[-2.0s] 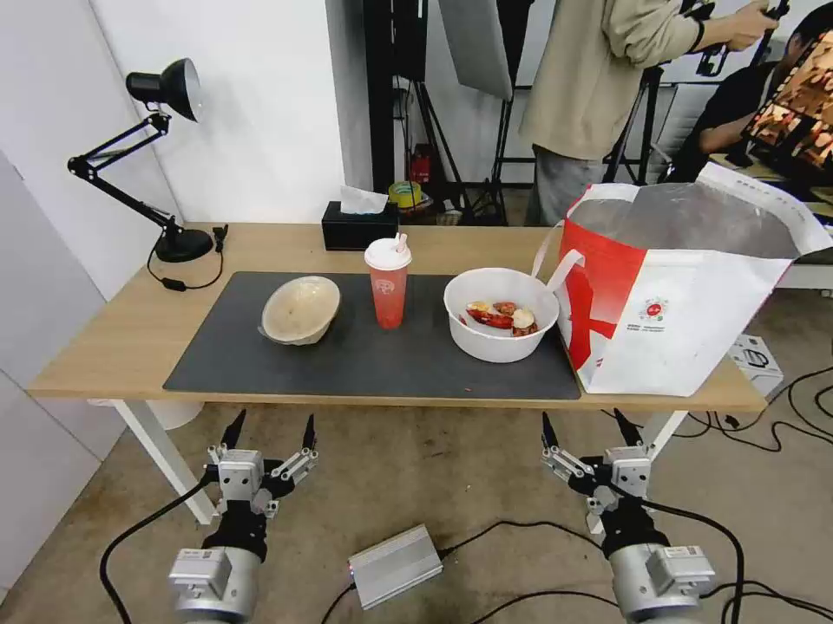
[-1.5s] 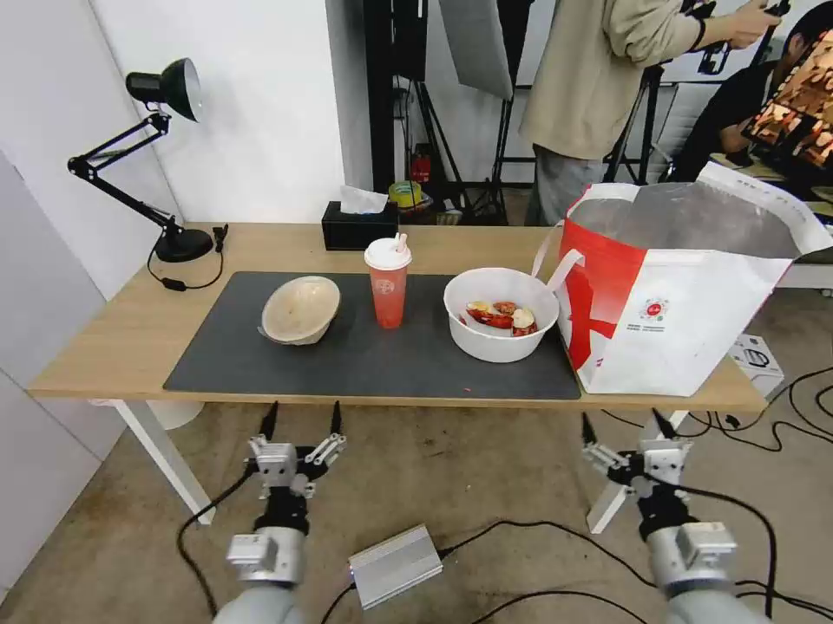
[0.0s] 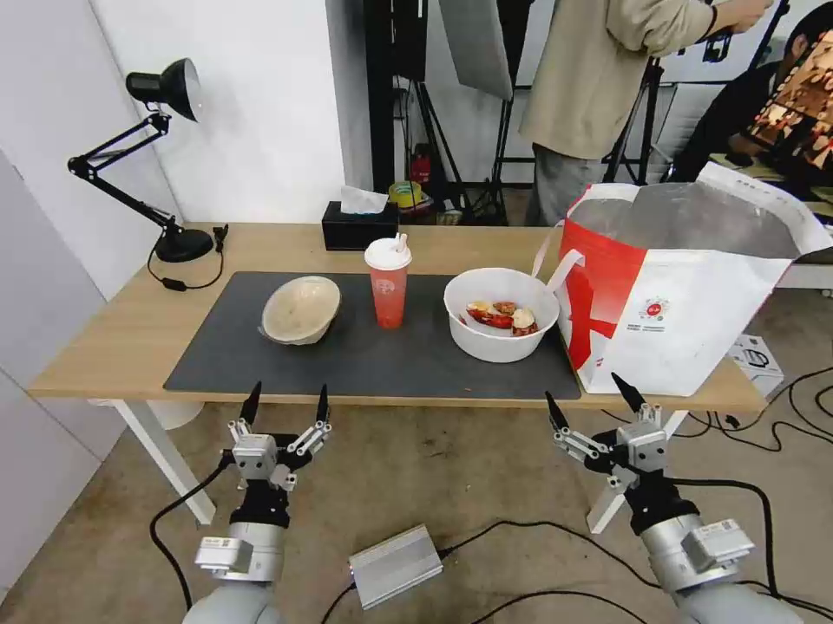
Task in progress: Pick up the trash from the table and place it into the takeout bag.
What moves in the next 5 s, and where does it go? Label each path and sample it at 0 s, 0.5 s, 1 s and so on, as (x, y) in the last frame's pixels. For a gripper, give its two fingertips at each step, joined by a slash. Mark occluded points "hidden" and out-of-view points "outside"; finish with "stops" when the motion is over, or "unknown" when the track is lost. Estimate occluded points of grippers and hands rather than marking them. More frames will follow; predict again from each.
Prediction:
robot's right gripper: (617, 378)/(550, 396) (604, 363)/(541, 388) (582, 333)/(526, 365) (557, 310)/(509, 344) (522, 289)/(483, 327) (511, 294)/(477, 331) (499, 307)/(470, 344) (486, 303)/(459, 339) (490, 300)/(465, 336) (486, 303)/(461, 337) (485, 307)/(459, 340)

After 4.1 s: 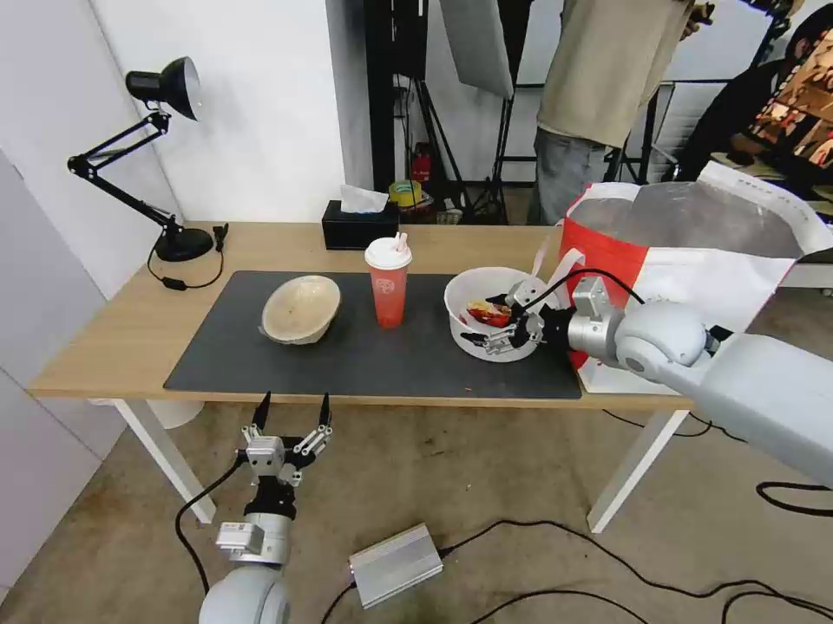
robot's right gripper: (489, 300)/(464, 335) (485, 303)/(460, 337) (483, 310)/(458, 342) (483, 316)/(458, 349) (483, 318)/(459, 349) (477, 327)/(465, 343) (471, 335)/(471, 335) (471, 335)/(471, 335) (471, 330)/(471, 330) (469, 322)/(468, 322) (466, 320)/(466, 320)

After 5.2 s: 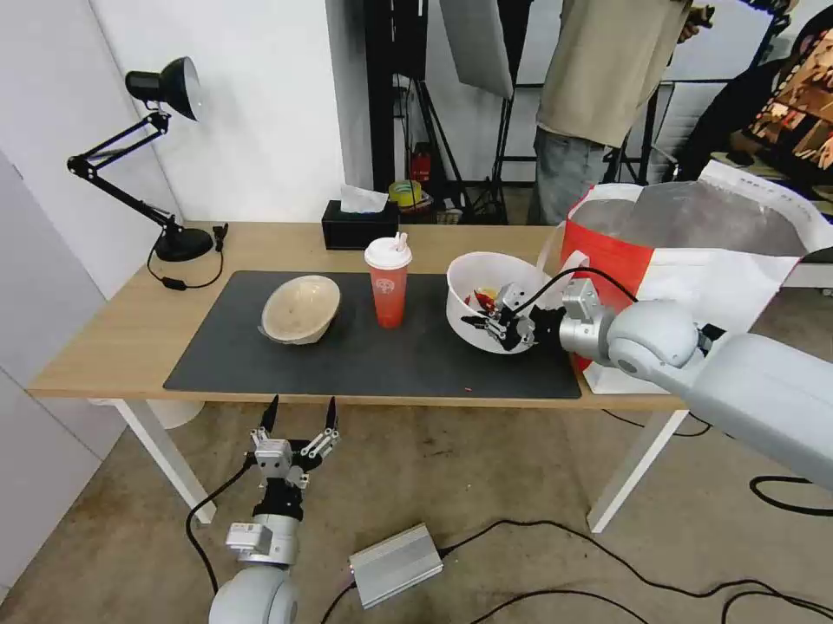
white takeout bowl with food scraps: (504, 302) (508, 289) (512, 277) (535, 244) (574, 202) (617, 170) (657, 152) (695, 143) (700, 157) (689, 173) (682, 183)
robot's left gripper: (276, 400)/(334, 400) (279, 402)/(337, 402) (285, 407)/(342, 408) (297, 412)/(354, 413) (298, 412)/(354, 415) (304, 413)/(360, 417) (304, 412)/(360, 417) (308, 412)/(365, 416) (309, 412)/(366, 417) stops
robot's right gripper: (465, 319)/(464, 319) (461, 316)/(461, 316) (463, 312)/(462, 312) (489, 272)/(489, 272) (525, 228)/(524, 229) (565, 195)/(564, 195) (595, 178)/(594, 178) (637, 164)/(637, 164) (642, 175)/(642, 175) (632, 189)/(632, 189) (626, 202)/(626, 202)

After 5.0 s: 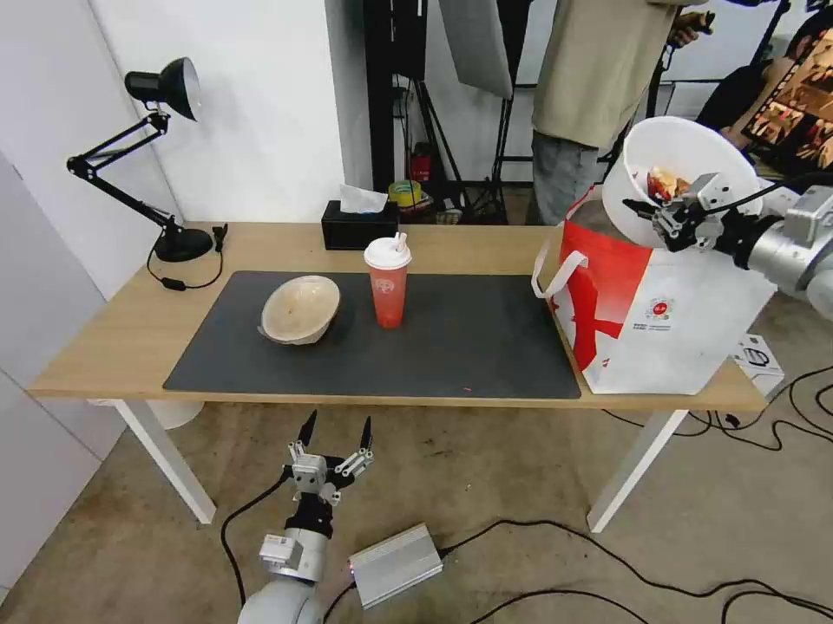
white takeout bowl with food scraps: (682, 183) (673, 198) (664, 212) hidden hidden hidden hidden hidden hidden hidden hidden
robot's left gripper: (314, 415)/(370, 420) (315, 414)/(370, 419) (314, 413)/(370, 419) (318, 414)/(374, 420) (319, 413)/(375, 419) (318, 411)/(374, 417) (316, 419)/(374, 424) (268, 402)/(332, 404) (256, 371)/(324, 376) stops
robot's right gripper: (626, 202)/(626, 202) (632, 205)/(632, 205) (641, 199)/(629, 210) (656, 186)/(619, 221) (665, 177)/(624, 217) (655, 166)/(611, 210) (646, 160)/(597, 205) (609, 172)/(557, 214) (601, 190)/(542, 232) (596, 227)/(534, 265) (592, 278)/(532, 314)

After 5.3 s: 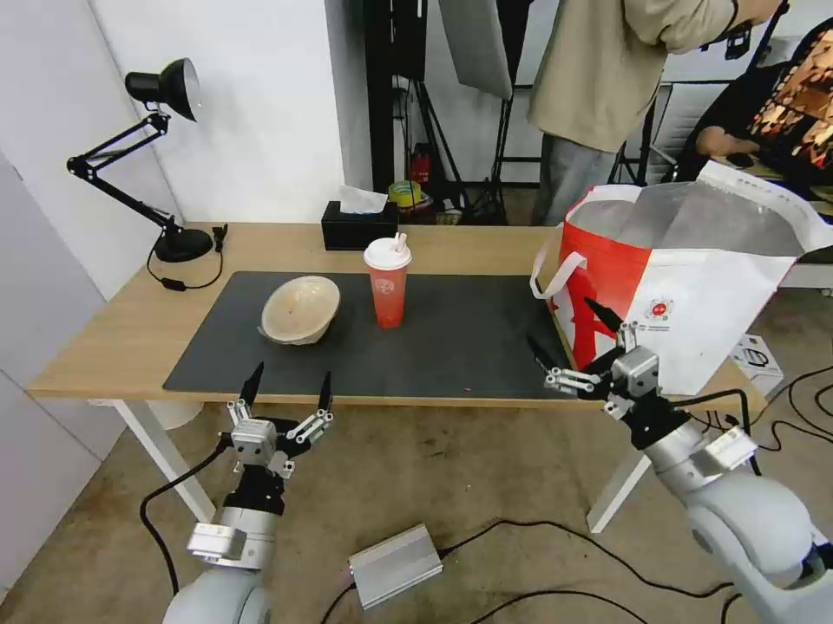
robot's right gripper: (588, 302)/(529, 338) (582, 327)/(524, 360) (593, 353)/(535, 383) (590, 354)/(533, 383) (579, 342)/(523, 374) (568, 310)/(514, 340) (541, 292)/(494, 321) (511, 286)/(467, 313) (487, 286)/(446, 312) (465, 280)/(427, 306) (452, 277)/(415, 302)

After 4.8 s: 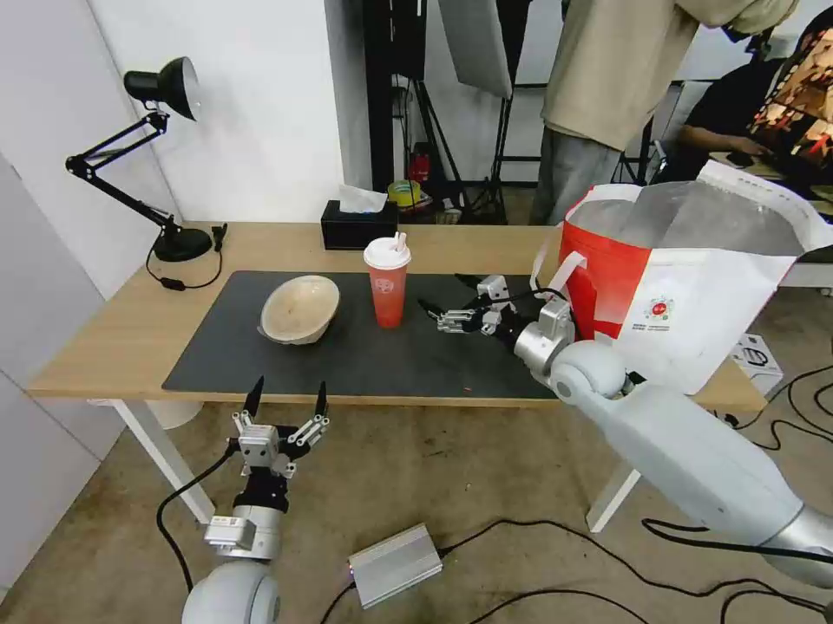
robot's right gripper: (457, 276)/(420, 301) (437, 277)/(401, 302) (424, 277)/(389, 302) (421, 272)/(386, 295) (414, 272)/(379, 294) (408, 271)/(372, 291) (411, 268)/(376, 288) (416, 266)/(381, 286) (410, 270)/(375, 290) (404, 272)/(369, 293) (402, 269)/(368, 289)

